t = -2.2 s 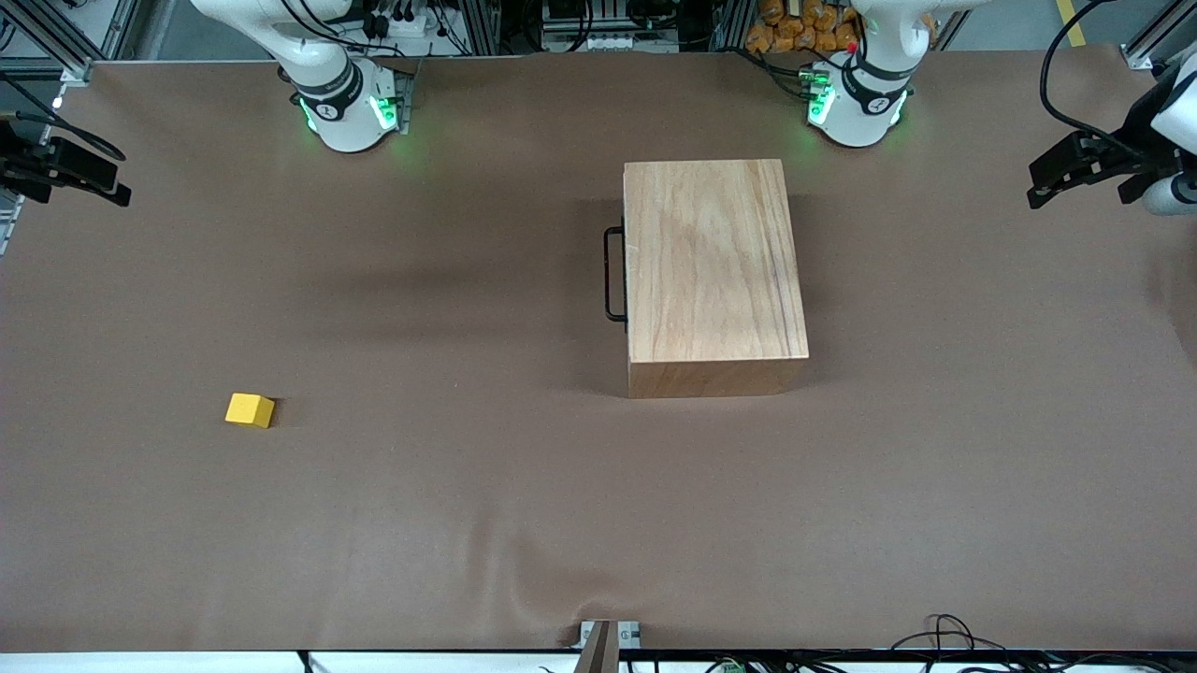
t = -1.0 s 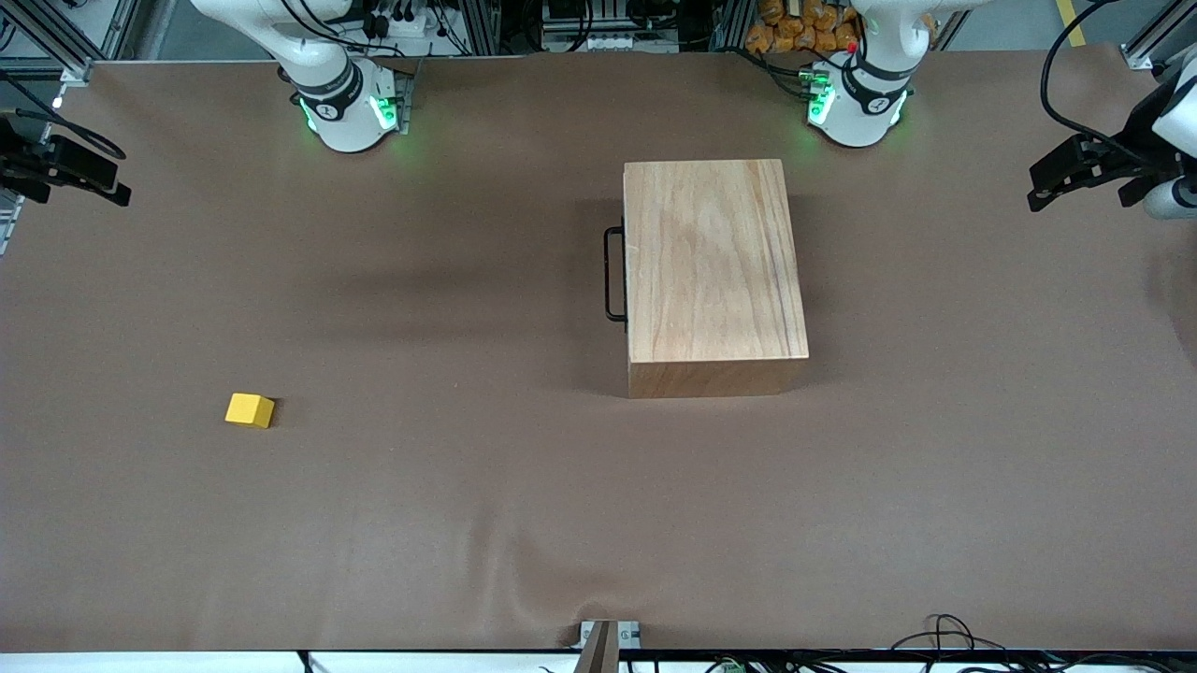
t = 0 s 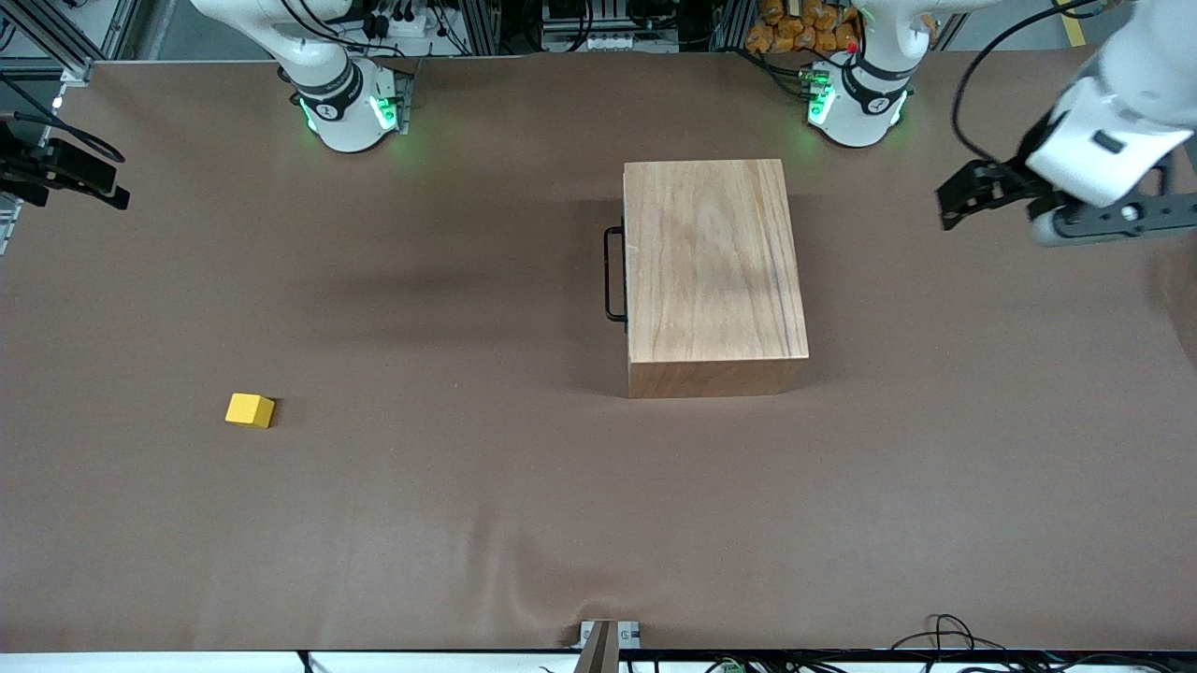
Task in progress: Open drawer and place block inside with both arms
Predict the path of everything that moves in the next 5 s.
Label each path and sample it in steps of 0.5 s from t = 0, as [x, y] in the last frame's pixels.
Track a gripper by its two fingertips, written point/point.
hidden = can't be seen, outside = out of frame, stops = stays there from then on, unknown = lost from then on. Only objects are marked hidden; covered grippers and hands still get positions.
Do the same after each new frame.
robot's left gripper: [946, 223]/[1027, 215] [777, 246]/[850, 233] [618, 246]/[682, 234] [554, 259]/[611, 247] [542, 261]/[595, 250] [548, 265]/[599, 256] [554, 264]/[605, 258] [560, 271]/[611, 266] [561, 274]/[610, 270] [552, 277]/[602, 273] [535, 275]/[585, 274]
robot's right gripper: [50, 199]/[125, 202] [43, 200]/[119, 203] [45, 202]/[121, 205] [56, 218]/[130, 221] [30, 226]/[106, 232] [30, 225]/[106, 231] [31, 225]/[107, 230] [36, 227]/[111, 233] [46, 235]/[120, 240] [111, 297]/[181, 299] [131, 330]/[199, 330]

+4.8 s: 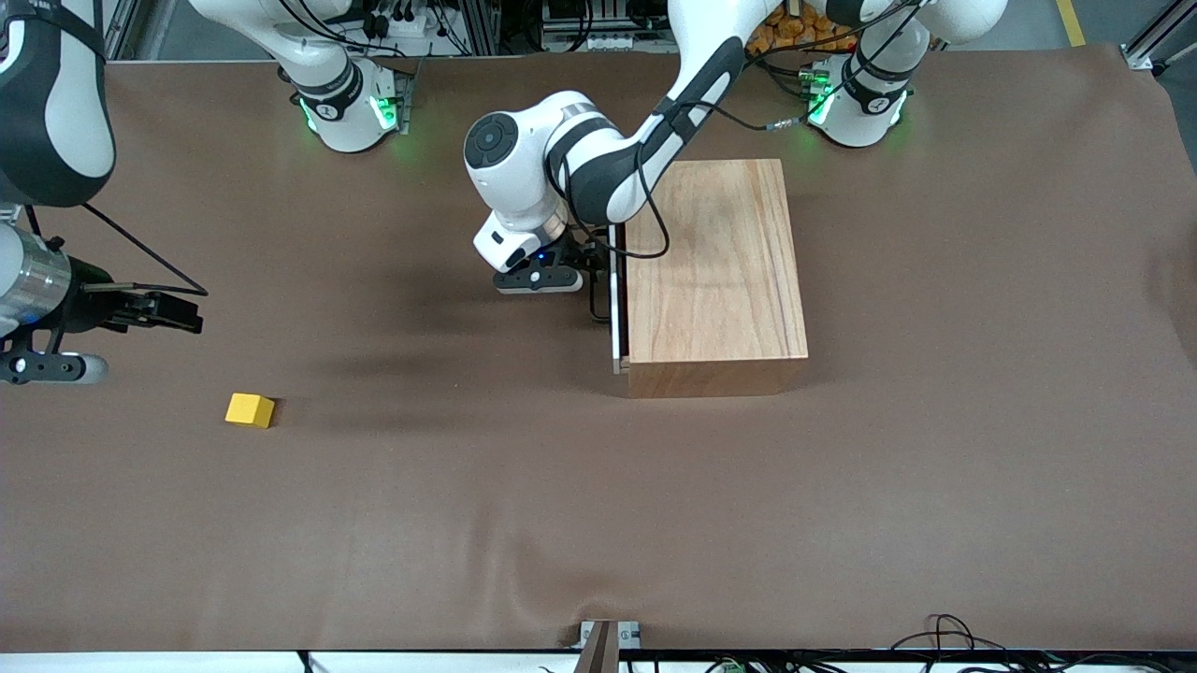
yellow block: [251, 409] [251, 409] [251, 409] [251, 409] [251, 409] [251, 409] [250, 408] [249, 405] [241, 400] [249, 373] [360, 343]
wooden drawer with black handle: [671, 275] [655, 275] [638, 275] [627, 275] [618, 276] [609, 276] stops
robot's left gripper: [541, 277]/[591, 275] [529, 272]/[580, 271] [510, 267]/[561, 267] [493, 262]/[544, 264] [468, 256]/[520, 259] [461, 242]/[518, 245] [567, 232]/[638, 235] [749, 261]/[829, 266] [906, 251]/[989, 253] [987, 254]/[1069, 248] [1007, 245]/[1089, 236]
robot's right gripper: [128, 325]/[196, 326] [152, 345]/[216, 347] [154, 367]/[212, 372] [178, 387]/[231, 392] [201, 410]/[252, 413] [216, 402]/[265, 404] [221, 405]/[269, 407] [234, 406]/[263, 407] [227, 397]/[256, 397] [233, 368]/[266, 364] [347, 342]/[381, 331]

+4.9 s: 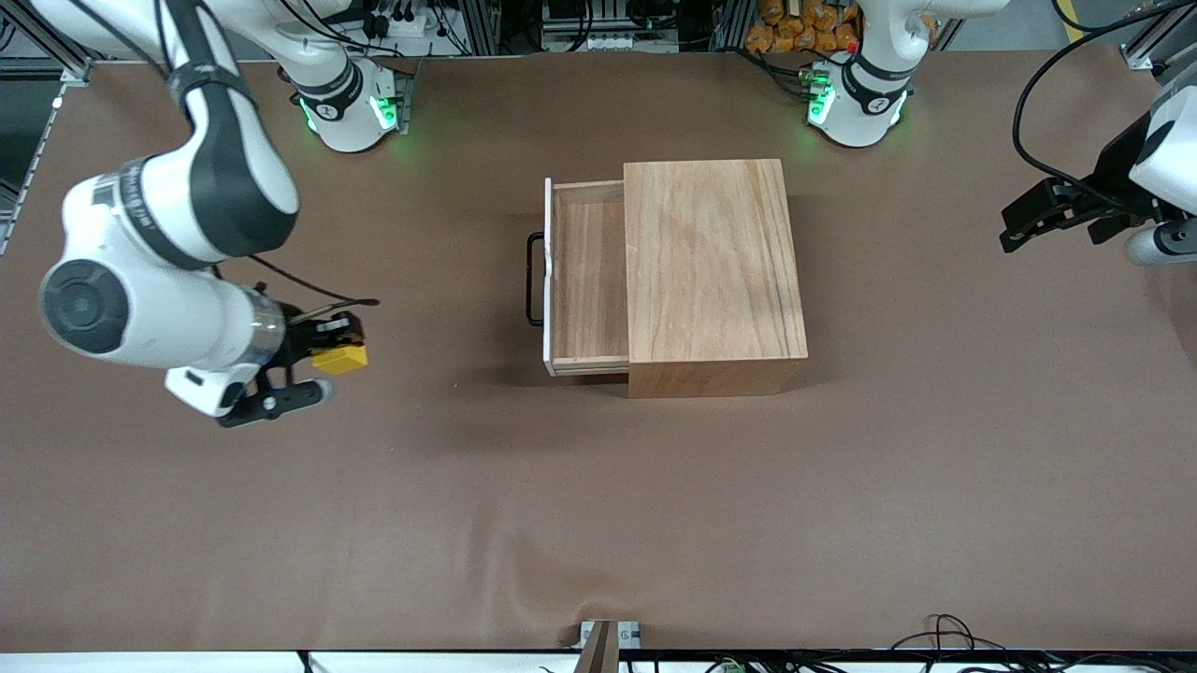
yellow block: [339, 351] [449, 310] [545, 277] [564, 274] [579, 274] stops
robot's right gripper: [325, 349]/[360, 338] [435, 304]/[469, 293] [527, 264]/[560, 259] [545, 264]/[577, 260] [560, 267]/[592, 264] [566, 264]/[601, 262] [552, 265]/[606, 262] [498, 275]/[557, 275] [362, 305]/[423, 310] [181, 286]/[246, 287] [62, 239]/[134, 239]

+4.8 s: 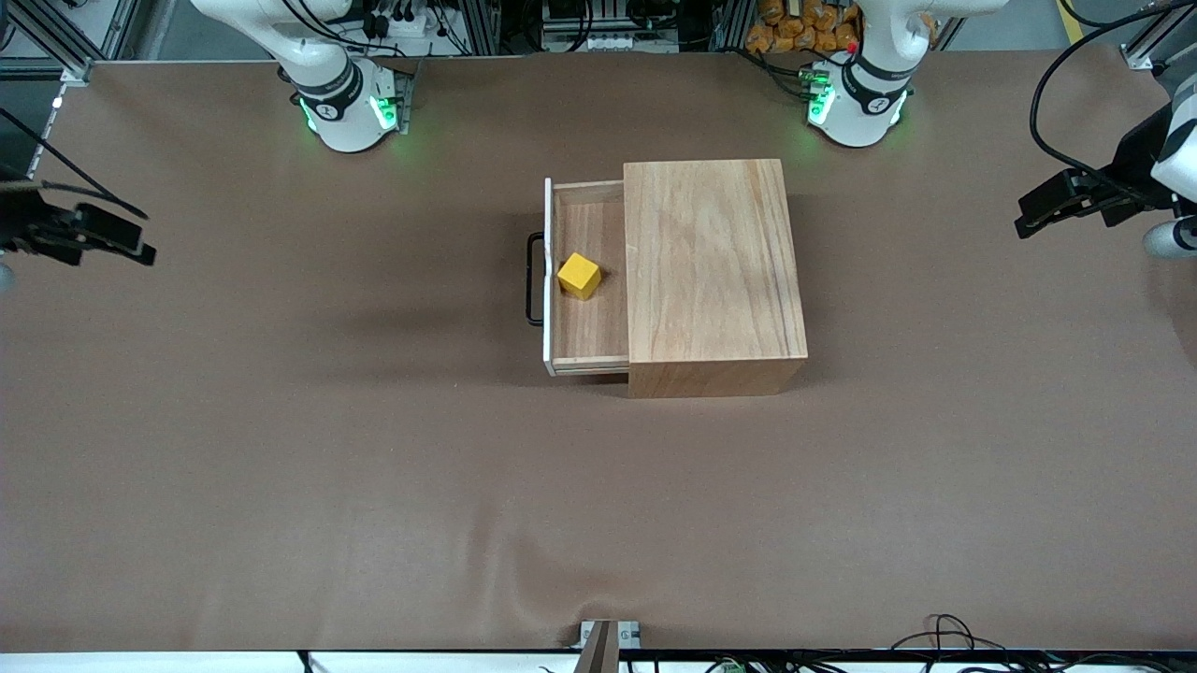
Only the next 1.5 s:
robot's right gripper: [83, 258]/[151, 258] [57, 226]/[130, 226] [49, 210]/[123, 211] [44, 213]/[119, 213]

